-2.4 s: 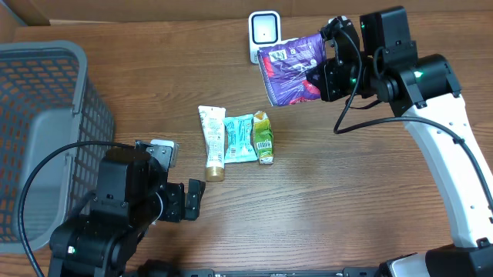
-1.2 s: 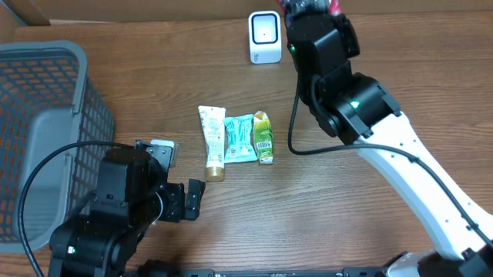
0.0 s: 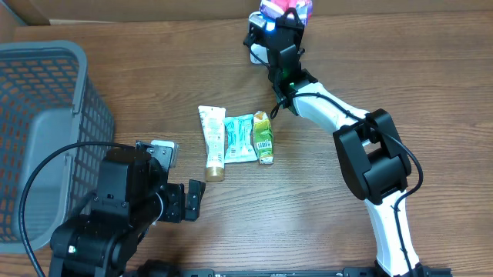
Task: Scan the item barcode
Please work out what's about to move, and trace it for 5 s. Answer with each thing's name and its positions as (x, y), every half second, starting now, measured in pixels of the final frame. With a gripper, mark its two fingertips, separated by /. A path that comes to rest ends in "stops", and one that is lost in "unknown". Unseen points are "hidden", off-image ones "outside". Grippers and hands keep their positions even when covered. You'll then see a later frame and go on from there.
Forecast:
purple packet: (286, 9) (283, 8) (277, 14) (284, 23) (377, 57) (403, 97) (407, 114) stops
green and yellow pouch: (263, 138) (263, 138) (263, 138) (263, 138) (263, 138) (263, 138) (263, 138) (263, 138) (263, 138) (265, 139) (274, 142)
robot's right gripper: (293, 13)/(293, 12) (290, 13)/(291, 12) (286, 15)/(287, 14) (297, 27)/(297, 26) (396, 69)/(397, 70) (410, 111)/(414, 119) (392, 87)/(412, 108) (286, 96)/(312, 93) (266, 117)/(286, 111) (264, 128)/(275, 127) (279, 130)/(279, 130)

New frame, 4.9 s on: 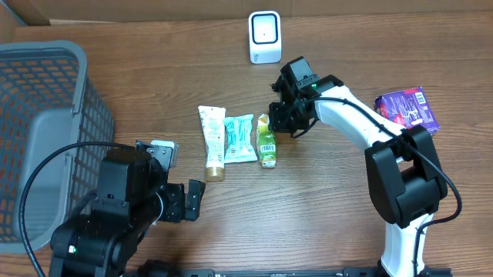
green and yellow pouch: (267, 141) (301, 145) (320, 148) (320, 148) (305, 145) (301, 145) (301, 145) (298, 145) (297, 145) (295, 145) (295, 100)
robot's right gripper: (272, 129)/(272, 129) (319, 128)/(319, 128) (326, 119)/(341, 123) (346, 140)/(351, 142) (316, 144)/(320, 144) (305, 139)/(323, 142) (303, 132)/(319, 137) (299, 132)/(309, 137) (301, 124)/(308, 126) (301, 127)/(301, 127) (305, 102)/(305, 102)

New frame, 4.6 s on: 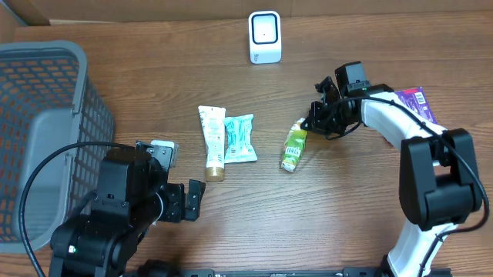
green and yellow pouch: (294, 145) (294, 91) (292, 54) (292, 54) hidden hidden (293, 52) (294, 53) (295, 53) (298, 87) (299, 112)
robot's right gripper: (303, 128)/(303, 128) (308, 95)/(308, 95) (313, 99)/(318, 99) (285, 56)/(313, 59) (276, 61)/(306, 61) (275, 59)/(307, 57) (288, 63)/(313, 62) (295, 61)/(315, 61) (298, 65)/(312, 65) (304, 93)/(318, 93) (279, 125)/(311, 124)

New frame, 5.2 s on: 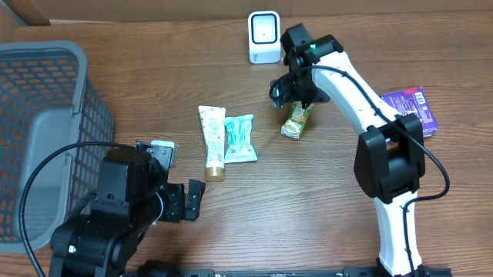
green and yellow pouch: (299, 114) (299, 114) (299, 121) (300, 133) (299, 130) (298, 132) (297, 133) (297, 135) (298, 138) stops
robot's right gripper: (279, 103)/(312, 99) (299, 74)/(324, 71) (302, 105)/(325, 105) (305, 122)/(329, 124) (300, 113)/(321, 109) (310, 98)/(327, 98) (314, 141)/(314, 141) (305, 161)/(305, 161) (282, 133)/(282, 133) (297, 113)/(306, 113) (298, 151)/(309, 156)

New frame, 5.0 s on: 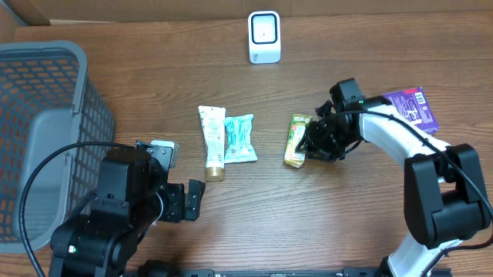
green and yellow pouch: (298, 141) (299, 138) (303, 135) (315, 130) (312, 129) (315, 128) (320, 128) (315, 130) stops
robot's right gripper: (297, 152)/(308, 157) (299, 150)/(299, 150) (310, 150)/(310, 150) (314, 138)/(336, 144) (305, 141)/(324, 148) (312, 147)/(313, 148) (314, 149)/(330, 148) (301, 145)/(324, 142) (328, 111)/(347, 122) (316, 136)/(330, 145) (313, 141)/(324, 148)

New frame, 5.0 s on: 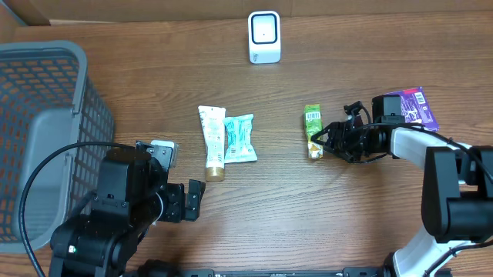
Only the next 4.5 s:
green and yellow pouch: (313, 132) (309, 132) (308, 135) (310, 136) (306, 130) (278, 101) (285, 67) (308, 5) hidden (293, 8)
robot's right gripper: (313, 141)/(324, 148) (307, 146)/(313, 148) (312, 149)/(315, 149) (311, 148)/(322, 147) (312, 149)/(317, 149) (281, 114)/(284, 114) (288, 82)/(289, 83) (312, 10)/(316, 11) (286, 4)/(290, 2) (296, 17)/(299, 15)

